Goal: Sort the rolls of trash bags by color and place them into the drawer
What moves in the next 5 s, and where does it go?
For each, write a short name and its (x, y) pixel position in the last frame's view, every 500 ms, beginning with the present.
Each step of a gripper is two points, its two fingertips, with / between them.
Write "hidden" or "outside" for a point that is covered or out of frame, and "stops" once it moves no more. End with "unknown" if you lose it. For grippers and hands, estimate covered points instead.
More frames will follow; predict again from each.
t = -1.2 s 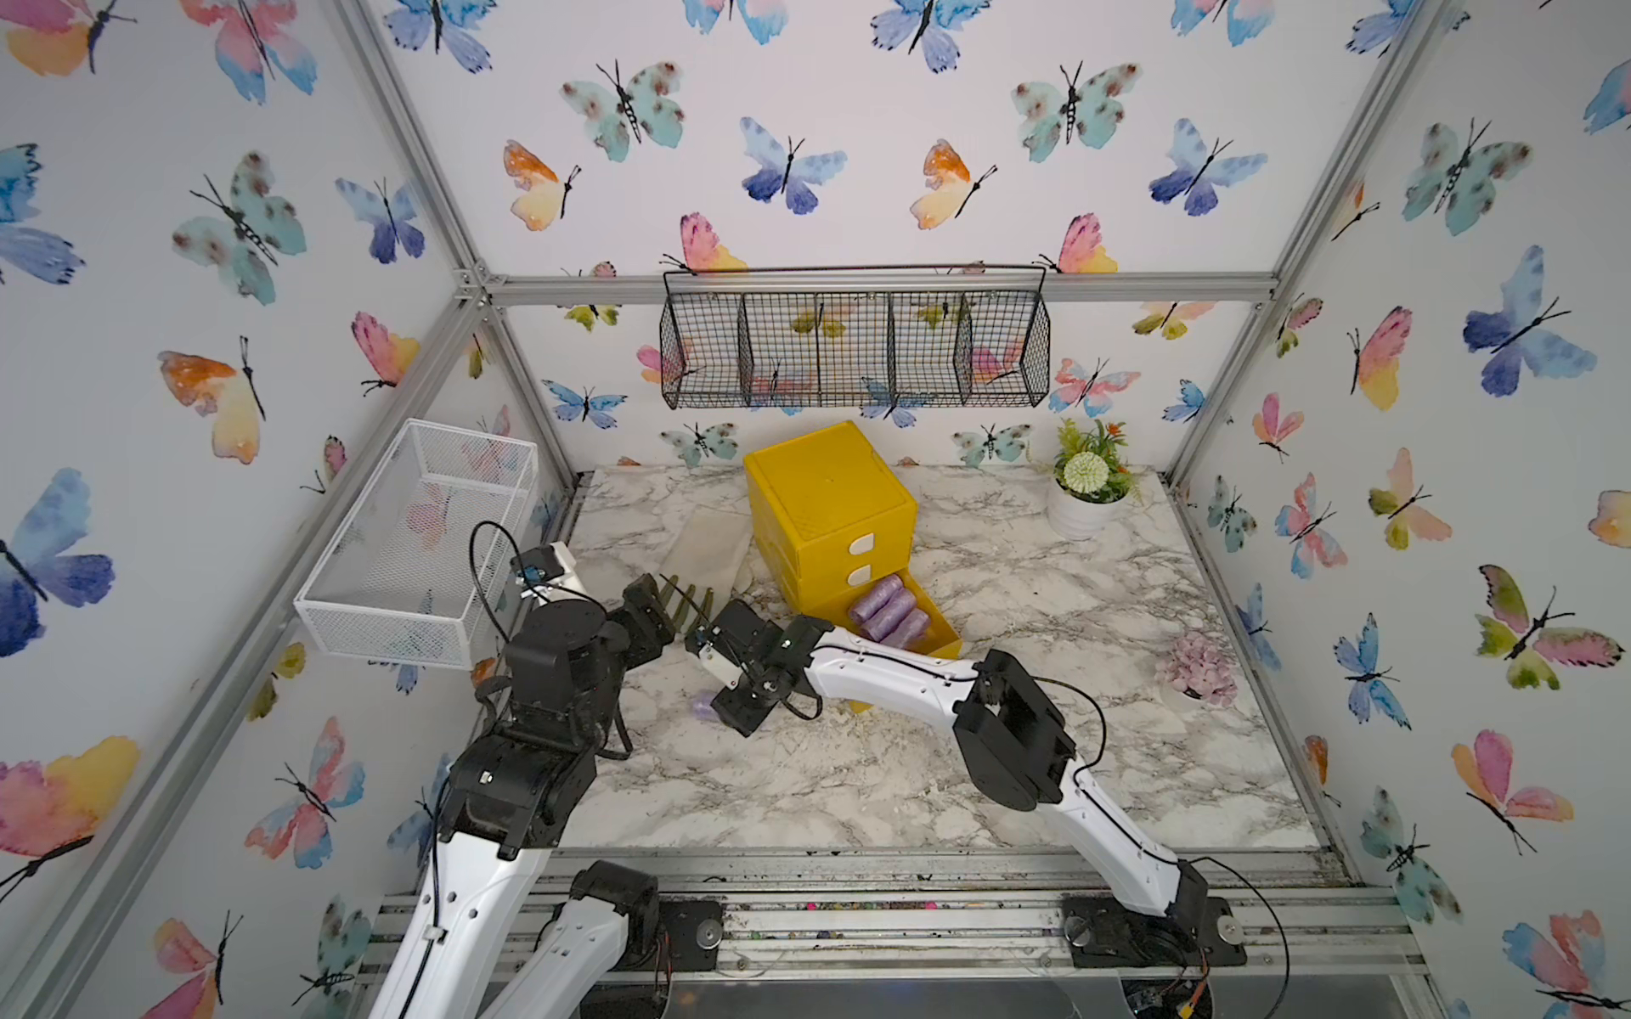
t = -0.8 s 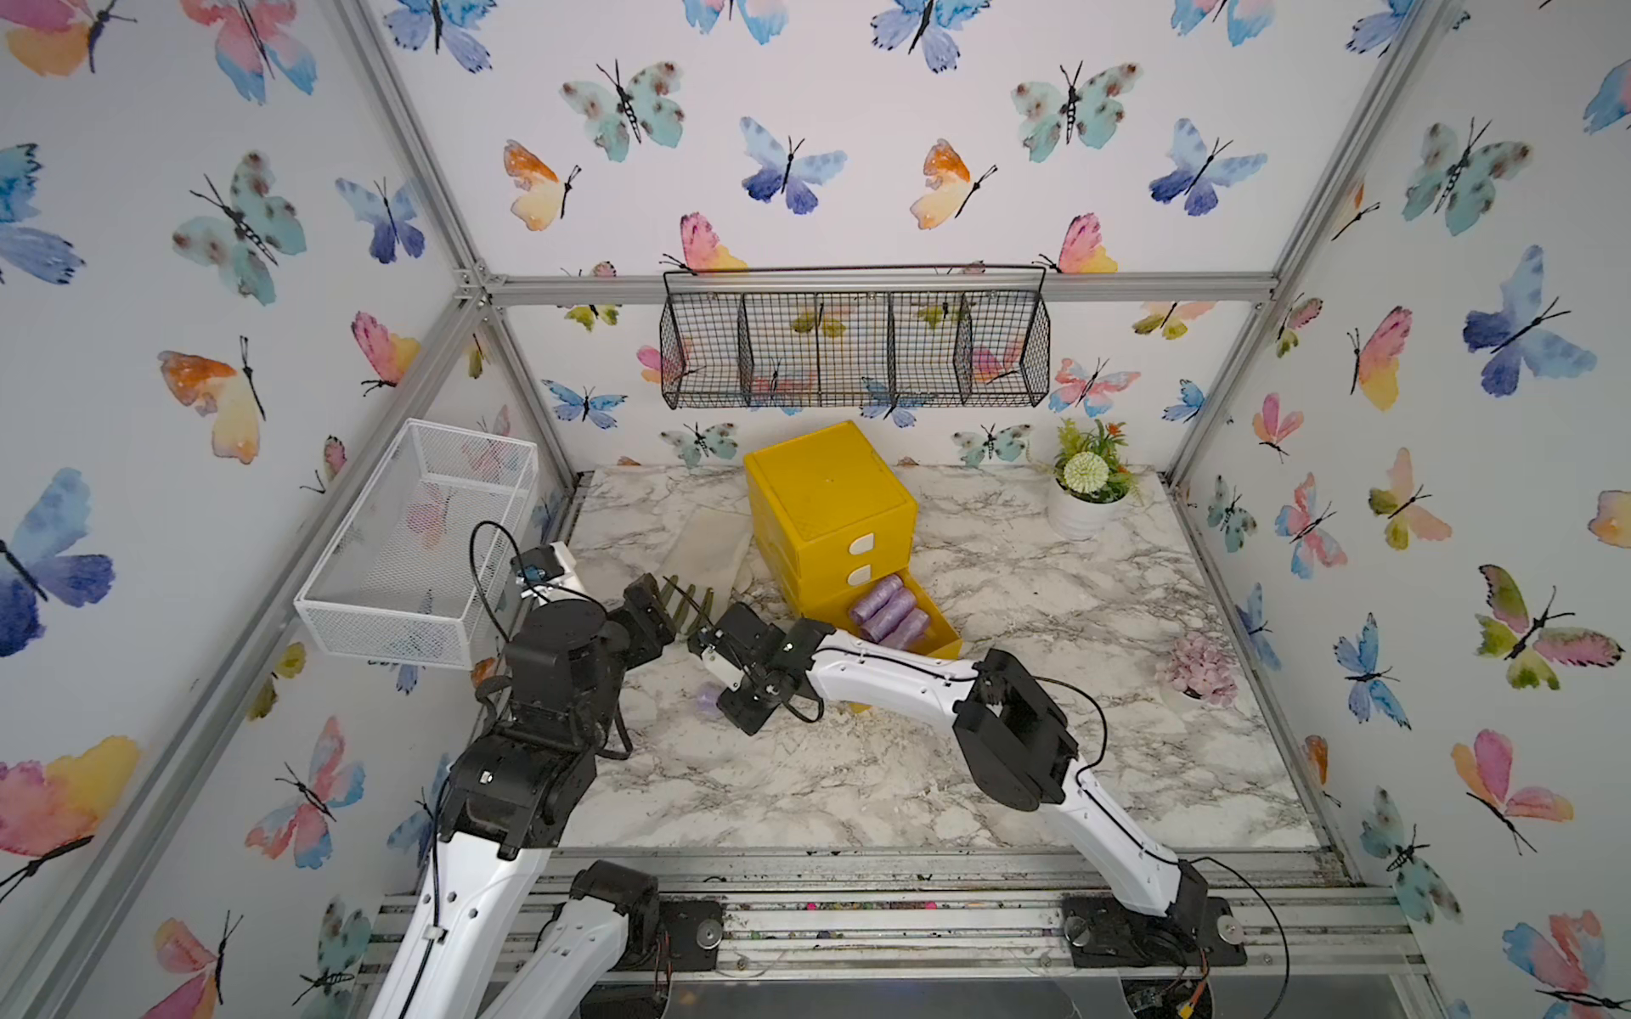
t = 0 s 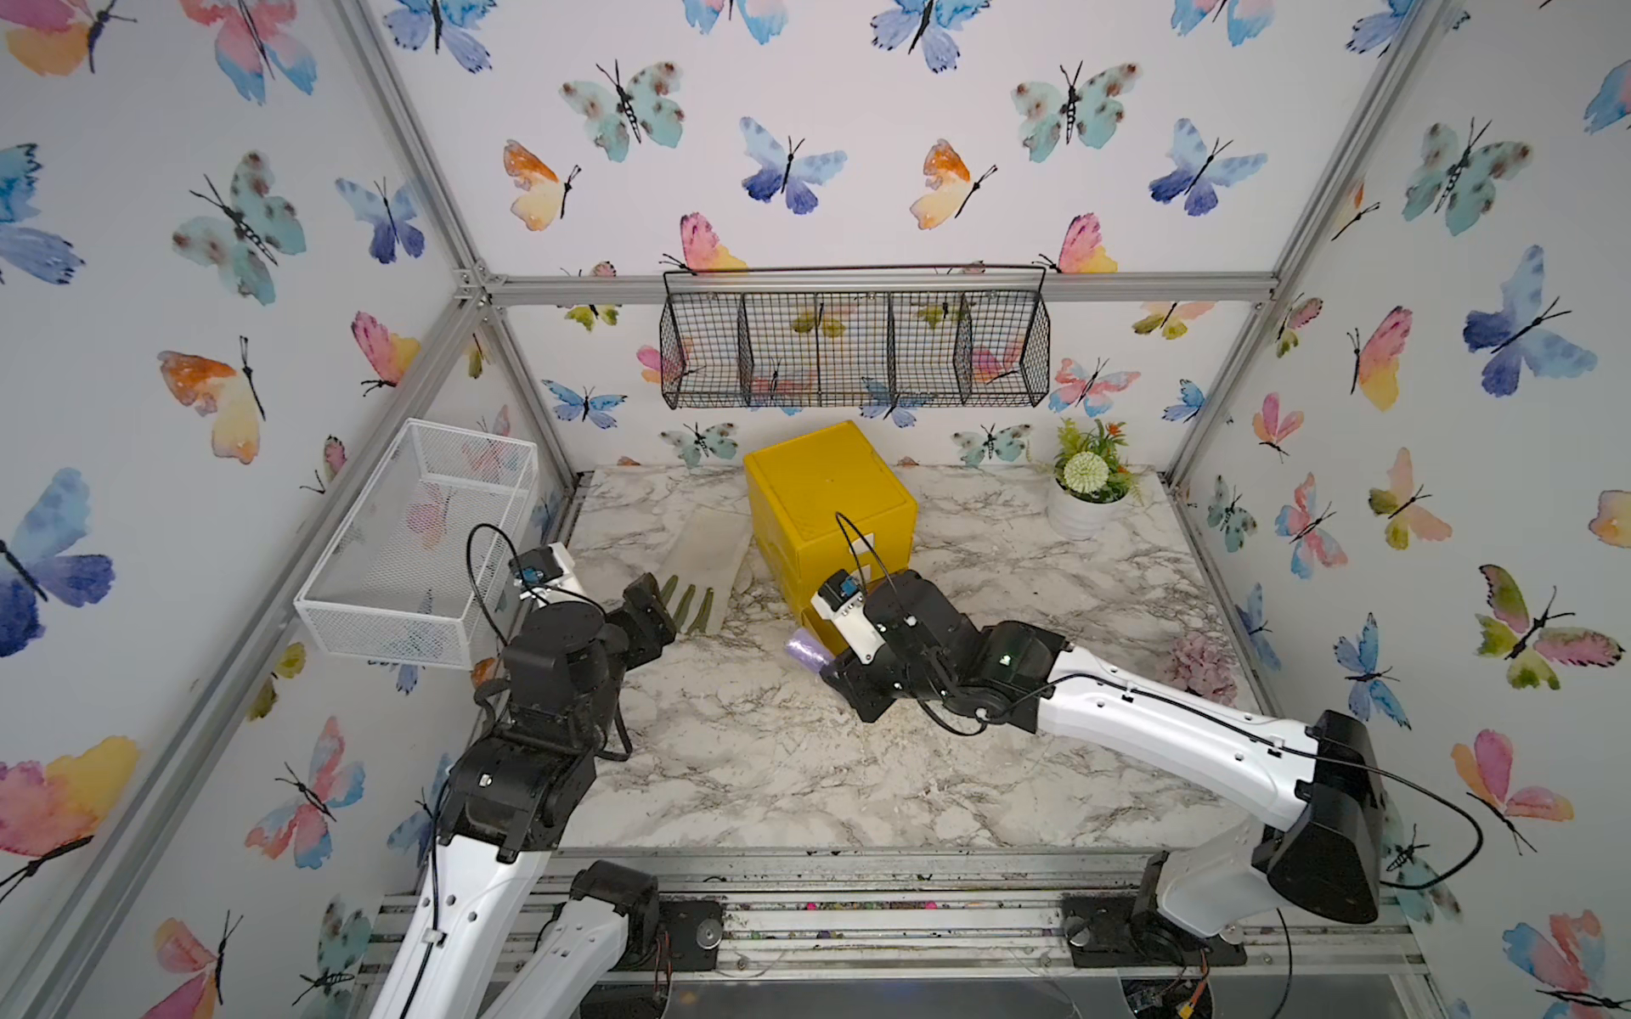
purple trash bag roll: (818, 657) (861, 640) (859, 643) (853, 648) stops
left gripper: (652, 581)/(673, 627) (650, 579)/(671, 626) (645, 576)/(665, 625) (648, 576)/(668, 625) (664, 567)/(681, 614) (680, 558)/(695, 604) (709, 530)/(722, 575) (765, 459)/(777, 499) stops
right gripper: (821, 673)/(836, 655) (861, 657)/(879, 642) (858, 655)/(874, 643) (851, 653)/(867, 641) (865, 646)/(872, 626) (879, 638)/(876, 611) (907, 652)/(894, 616) (967, 720)/(944, 677) (973, 737)/(951, 698) (960, 748)/(943, 718) (939, 751)/(930, 731)

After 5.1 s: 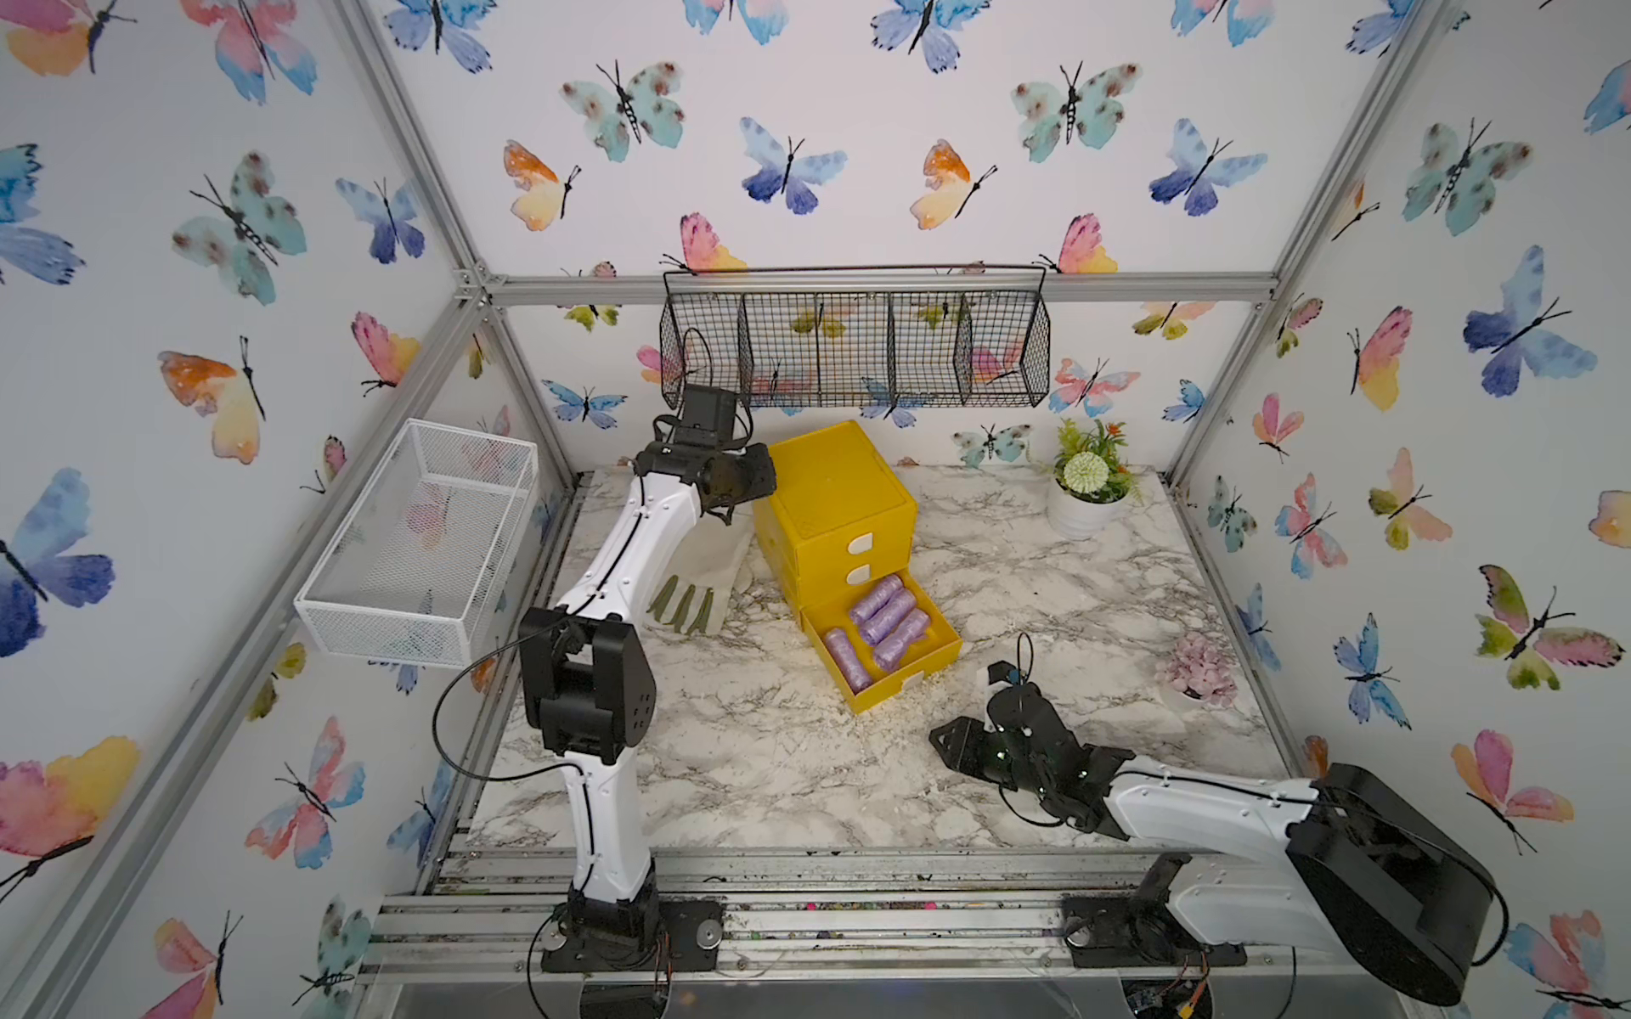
purple trash bag roll: (849, 657) (849, 657) (827, 635) (810, 608) hidden hidden hidden hidden hidden hidden hidden
yellow drawer: (882, 642) (882, 642) (862, 622) (848, 597) (843, 586) (840, 578) stops
left gripper: (767, 451)/(775, 489) (767, 451)/(775, 489) (767, 451)/(775, 489) (767, 451)/(775, 489) (772, 450)/(779, 488) (777, 449)/(784, 487) (752, 477)/(768, 508) (683, 547)/(718, 563) (619, 609)/(669, 609) (618, 634)/(670, 634) (625, 619)/(675, 619)
right gripper: (935, 752)/(928, 734) (915, 709)/(907, 693) (888, 679)/(878, 666) (873, 649)/(865, 636) (883, 634)/(872, 614) (897, 621)/(881, 593) (942, 628)/(932, 594) (1034, 664)/(1046, 626) (1106, 688)/(1134, 646) (1081, 658)/(1101, 611) (1065, 660)/(1081, 612)

